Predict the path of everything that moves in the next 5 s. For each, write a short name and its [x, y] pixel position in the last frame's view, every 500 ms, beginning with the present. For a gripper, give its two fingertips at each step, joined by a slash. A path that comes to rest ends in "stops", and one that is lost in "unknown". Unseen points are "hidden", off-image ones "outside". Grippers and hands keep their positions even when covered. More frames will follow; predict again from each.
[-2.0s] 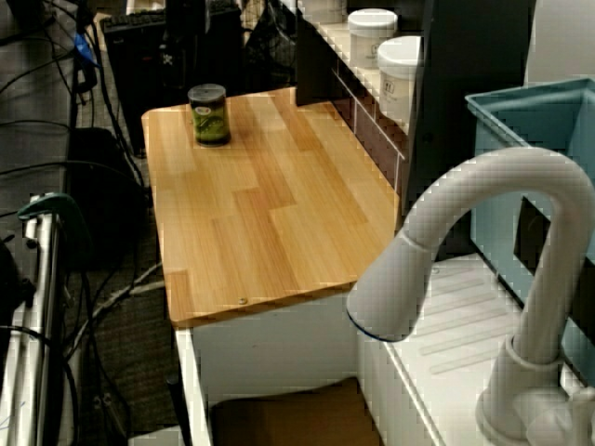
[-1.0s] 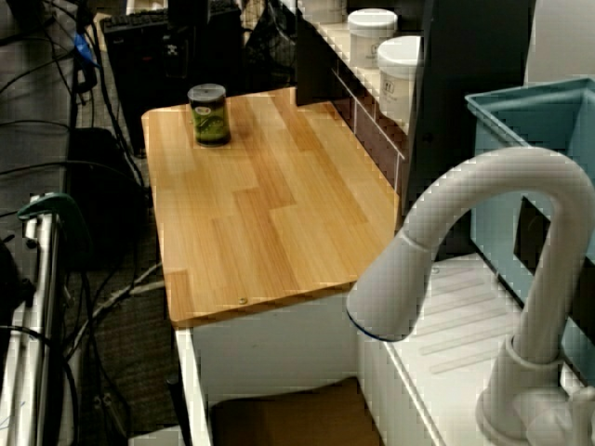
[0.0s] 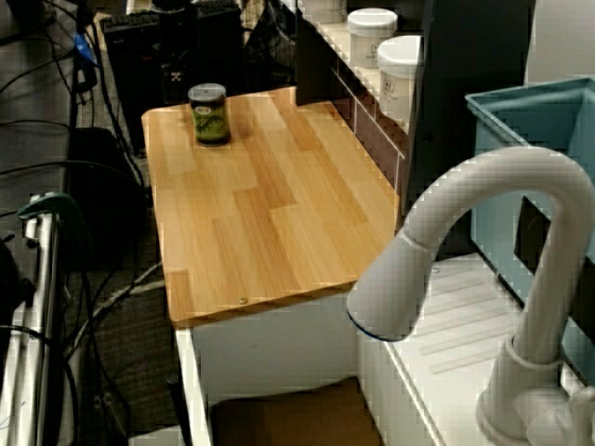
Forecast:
green labeled can: [210, 114] [210, 114] [206, 124] [210, 138] [207, 153] [200, 170] [196, 180] stops
black robot gripper: [178, 103]/[185, 84] [202, 91]/[206, 73] [204, 104]/[207, 85] [206, 114]/[210, 93] [202, 126]/[206, 103] [195, 140]/[199, 115] [181, 149]/[186, 123] [154, 151]/[163, 126] [133, 162]/[147, 138] [132, 186]/[152, 158] [150, 205]/[172, 173]

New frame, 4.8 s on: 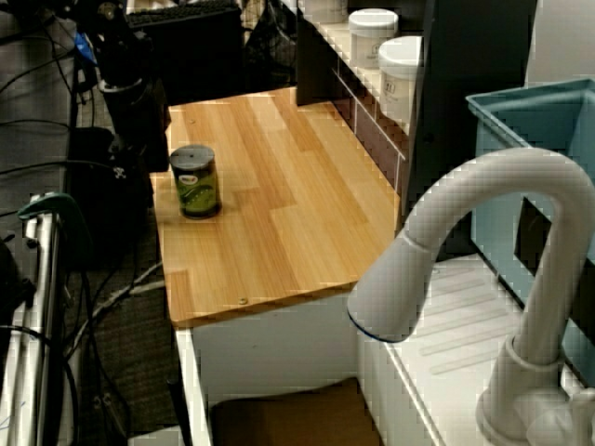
green labeled can: [196, 181] [202, 181] [233, 183] [261, 184] [270, 181] stops
black robot gripper: [136, 200]/[158, 170] [170, 208]/[192, 175] [200, 196]/[222, 165] [228, 184]/[249, 155] [229, 170]/[255, 144] [211, 152]/[242, 129] [193, 134]/[230, 114] [191, 130]/[234, 111] [206, 164]/[249, 144] [228, 177]/[273, 158] [252, 195]/[296, 176]

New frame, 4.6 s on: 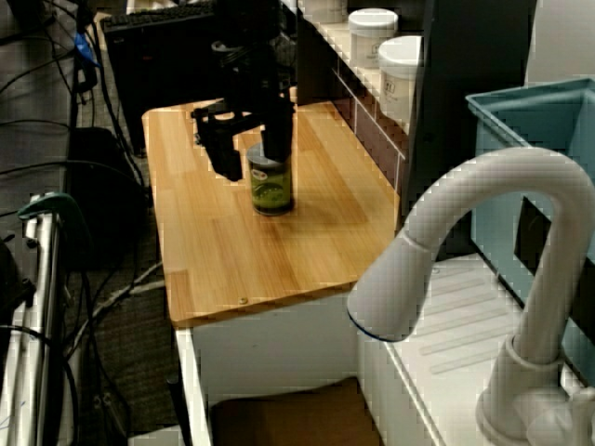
green labeled can: [271, 178] [271, 178] [271, 178] [260, 171] [241, 152] [225, 132] [220, 125] [217, 125] [217, 125] [219, 129] [222, 138]
black robot gripper: [232, 180]/[277, 161] [257, 199]/[301, 179] [267, 207]/[309, 188] [254, 202]/[297, 185] [230, 163]/[273, 149] [211, 123]/[253, 112] [204, 108]/[245, 98] [193, 95]/[234, 84] [185, 88]/[226, 76] [186, 103]/[228, 91] [191, 128]/[236, 117]

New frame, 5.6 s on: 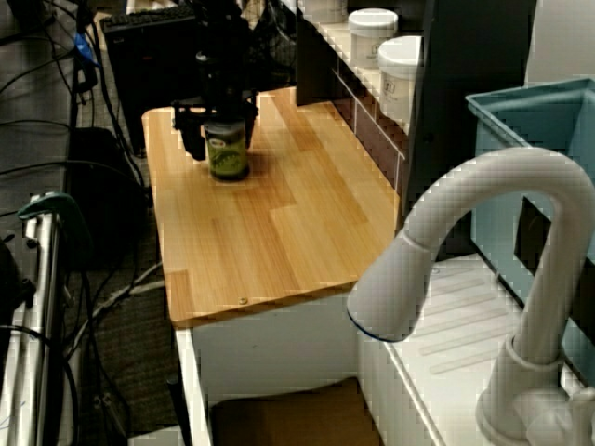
green labeled can: [227, 148] [246, 180] [244, 216] [241, 223] stops
black robot gripper: [198, 159]/[245, 148] [214, 188]/[262, 176] [207, 230]/[261, 214] [201, 221]/[254, 207] [196, 177]/[240, 164] [190, 149]/[221, 129] [181, 151]/[212, 125] [178, 176]/[219, 151] [171, 192]/[224, 172] [174, 214]/[233, 197] [184, 241]/[245, 228]

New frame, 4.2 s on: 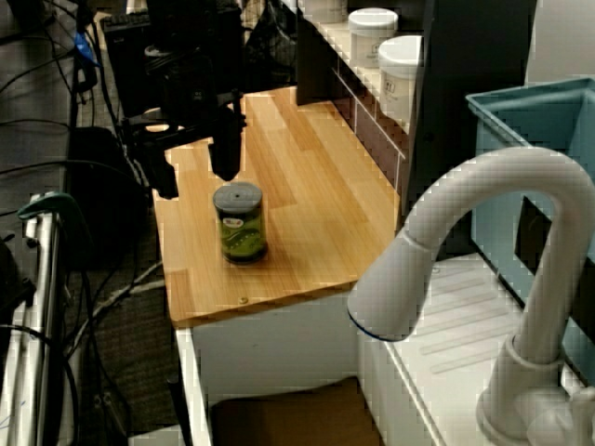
green labeled can: [241, 223] [241, 223] [241, 223] [240, 219] [234, 200] [227, 176] [213, 138] [220, 130] [223, 125] stops
black robot gripper: [168, 198]/[226, 179] [178, 225]/[238, 210] [188, 252]/[249, 240] [216, 274]/[273, 262] [210, 239]/[265, 231] [204, 195]/[256, 190] [192, 117]/[239, 111] [193, 109]/[237, 102] [188, 97]/[231, 89] [184, 102]/[226, 90] [184, 114]/[224, 97]

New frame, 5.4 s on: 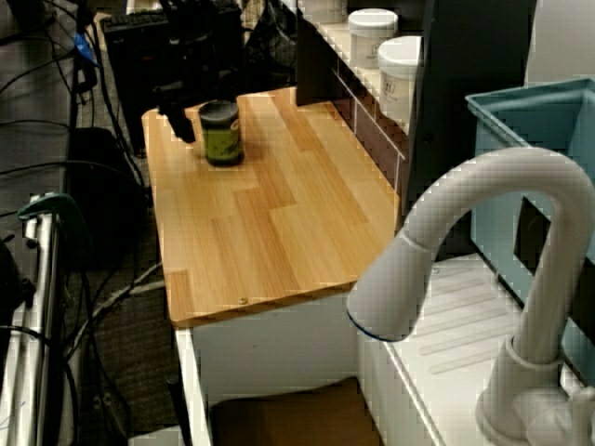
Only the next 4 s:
green labeled can: [221, 133] [236, 152] [237, 169] [236, 185] [238, 189] [241, 191] stops
black robot gripper: [188, 142]/[230, 124] [206, 161]/[250, 144] [206, 177]/[251, 159] [202, 192]/[247, 173] [189, 172]/[227, 153] [175, 143]/[203, 125] [178, 129]/[194, 107] [209, 142]/[215, 117] [224, 160]/[230, 133]

